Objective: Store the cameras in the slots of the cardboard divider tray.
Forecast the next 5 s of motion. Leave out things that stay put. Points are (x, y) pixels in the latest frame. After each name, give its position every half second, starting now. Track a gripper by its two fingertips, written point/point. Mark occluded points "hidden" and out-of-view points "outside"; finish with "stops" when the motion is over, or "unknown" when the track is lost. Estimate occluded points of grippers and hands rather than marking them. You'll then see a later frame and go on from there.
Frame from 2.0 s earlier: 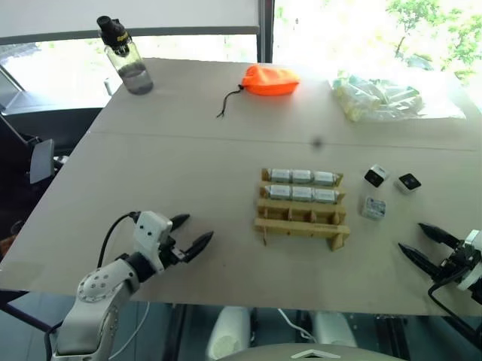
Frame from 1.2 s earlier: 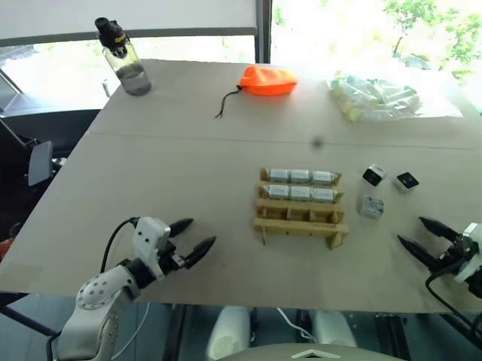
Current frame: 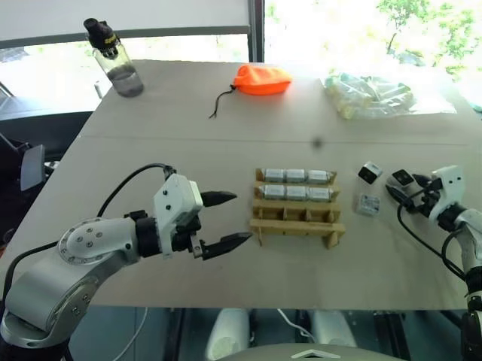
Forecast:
small silver cube camera: (401, 180) (400, 178) (393, 167) (319, 193) (292, 198) (286, 195) (279, 192) (273, 189) (271, 202) (272, 206) (272, 209)
left gripper: (237, 196)/(252, 234) (239, 195)/(255, 232) (253, 171)/(268, 202) (288, 175)/(300, 204) (291, 185)/(301, 215) (285, 185)/(296, 209) (278, 183)/(289, 203) (271, 182)/(282, 197) (273, 193)/(282, 210) (273, 197)/(283, 213) (273, 200)/(283, 217)
right gripper: (412, 174)/(385, 184) (409, 175)/(390, 184) (399, 156)/(387, 178) (317, 180)/(322, 200) (289, 190)/(294, 205) (314, 199)/(316, 220) (347, 212)/(346, 242) (380, 226)/(377, 264) (380, 206)/(376, 250) (376, 201)/(370, 245) (372, 197)/(365, 241)

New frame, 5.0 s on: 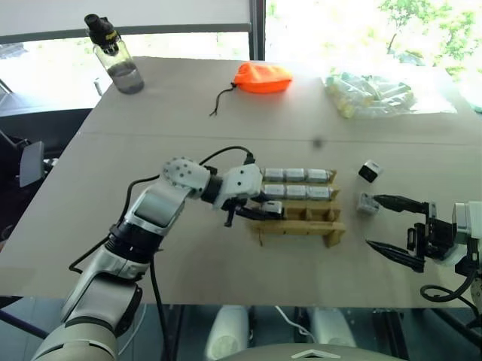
small silver cube camera: (368, 204) (368, 204) (367, 203) (364, 201) (360, 200) (319, 189) (307, 190) (301, 189) (302, 188) (300, 208) (295, 209)
left gripper: (273, 200)/(283, 217) (279, 191)/(275, 229) (265, 194)/(265, 238) (260, 197)/(263, 241) (256, 199)/(262, 241) (288, 170)/(294, 201) (306, 176)/(310, 207) (303, 180)/(310, 197) (304, 180)/(311, 195) (300, 196)/(307, 215) (295, 200)/(300, 217)
right gripper: (372, 197)/(365, 241) (373, 196)/(363, 235) (383, 197)/(368, 223) (373, 197)/(364, 217) (363, 197)/(358, 214) (321, 174)/(322, 200) (307, 175)/(311, 195) (301, 176)/(305, 194) (307, 164)/(313, 201) (371, 215)/(368, 256) (379, 222)/(380, 263)

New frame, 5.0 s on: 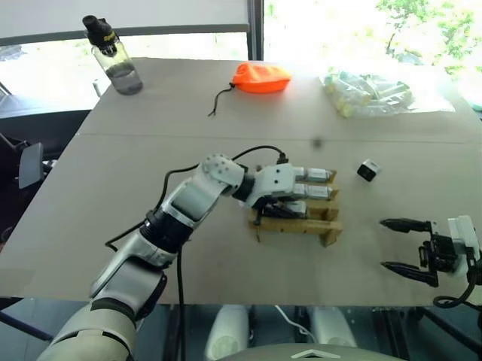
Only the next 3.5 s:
small silver cube camera: (369, 170) (369, 170) (369, 170) (368, 171) (359, 174) (350, 177) (332, 195) (322, 207)
left gripper: (295, 200)/(300, 217) (287, 191)/(293, 215) (277, 180)/(284, 213) (266, 174)/(277, 211) (262, 169)/(275, 207) (258, 165)/(272, 203) (258, 169)/(272, 208) (260, 175)/(271, 216)
right gripper: (379, 222)/(380, 263) (381, 197)/(373, 230) (382, 169)/(364, 192) (374, 156)/(355, 174) (362, 162)/(346, 179) (350, 168)/(336, 183) (330, 185)/(321, 205) (319, 197)/(317, 219)

